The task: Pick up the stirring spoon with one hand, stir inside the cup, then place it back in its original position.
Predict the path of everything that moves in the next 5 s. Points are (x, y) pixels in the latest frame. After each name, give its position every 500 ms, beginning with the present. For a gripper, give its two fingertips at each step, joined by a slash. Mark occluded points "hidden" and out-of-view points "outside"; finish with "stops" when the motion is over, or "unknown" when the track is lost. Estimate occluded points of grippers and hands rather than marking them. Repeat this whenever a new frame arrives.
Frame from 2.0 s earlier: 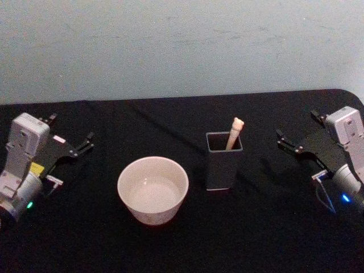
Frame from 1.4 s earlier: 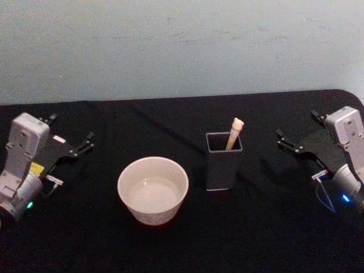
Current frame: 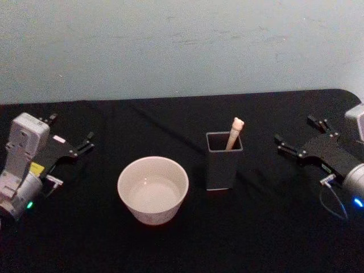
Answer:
robot's right gripper: (279, 137)/(311, 118) (261, 159)/(288, 136) (237, 149)/(262, 128) (224, 137)/(249, 118) (222, 132)/(248, 114) (222, 132)/(248, 115) (222, 132)/(248, 115) (226, 129)/(244, 117) (232, 125)/(239, 121) stops

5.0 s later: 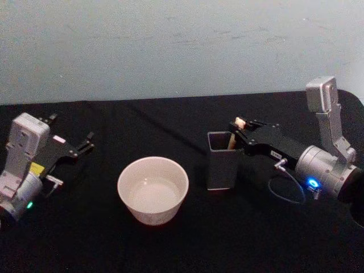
metal spoon with cream handle: (230, 150) (229, 148) (228, 146) (231, 138) (236, 125) (238, 115) (235, 109) (232, 102) (207, 123) (186, 139) (178, 150)
robot's right gripper: (234, 125)/(240, 121) (235, 123)/(240, 120) (234, 120)/(240, 117) (240, 111)/(245, 108) (248, 97)/(254, 95) (257, 80)/(263, 78) (261, 64)/(267, 63) (249, 68)/(255, 66) (212, 93)/(217, 90) (193, 106)/(199, 103) (184, 120)/(189, 116)

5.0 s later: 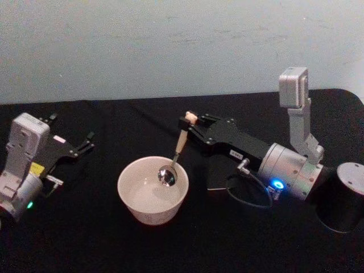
metal spoon with cream handle: (178, 150) (171, 156) (171, 157) (171, 157) (169, 158) (156, 164) (149, 166) (158, 167) (170, 167) (176, 173) (157, 179)
robot's right gripper: (184, 120)/(189, 116) (175, 127)/(181, 123) (175, 129)/(180, 124) (175, 129)/(180, 124) (173, 129)/(179, 124) (158, 136)/(164, 131) (148, 140)/(154, 135) (153, 132)/(159, 127) (168, 136)/(174, 130) (178, 146)/(183, 141) (157, 157)/(162, 151)

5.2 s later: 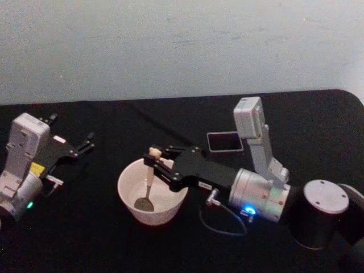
metal spoon with cream handle: (149, 182) (150, 170) (166, 160) (173, 162) (161, 167) (149, 172) (153, 168) (167, 163) (168, 177) (148, 180) (150, 166)
robot's right gripper: (148, 156)/(153, 150) (149, 141)/(155, 136) (166, 132)/(172, 127) (180, 140)/(185, 135) (164, 156)/(169, 151) (146, 152)/(152, 147) (151, 136)/(157, 131) (170, 135)/(176, 130) (168, 156)/(173, 150) (144, 155)/(150, 150) (149, 138)/(154, 133)

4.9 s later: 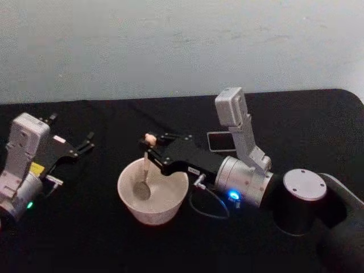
metal spoon with cream handle: (146, 168) (167, 158) (167, 176) (146, 176) (153, 161) (163, 149) (171, 139) (180, 128) (197, 114) (219, 104) (235, 103)
robot's right gripper: (145, 142)/(151, 136) (167, 132)/(173, 127) (166, 151)/(172, 145) (140, 153)/(146, 147) (151, 133)/(157, 128) (164, 131)/(170, 127) (170, 118)/(176, 114) (184, 99)/(190, 96) (206, 80)/(213, 77) (234, 69)/(241, 67) (249, 68)/(257, 67)

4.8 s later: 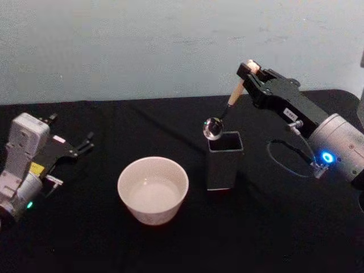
metal spoon with cream handle: (232, 101) (239, 106) (242, 117) (240, 138) (236, 139) (230, 145) (226, 150) (227, 151) (229, 152) stops
robot's right gripper: (245, 68)/(252, 67) (254, 71)/(261, 69) (255, 90)/(262, 88) (248, 106)/(255, 104) (243, 107)/(250, 105) (236, 115)/(242, 112) (231, 123)/(237, 120) (230, 124)/(237, 121) (229, 123)/(238, 120) (222, 125)/(244, 117) (224, 113)/(254, 104)

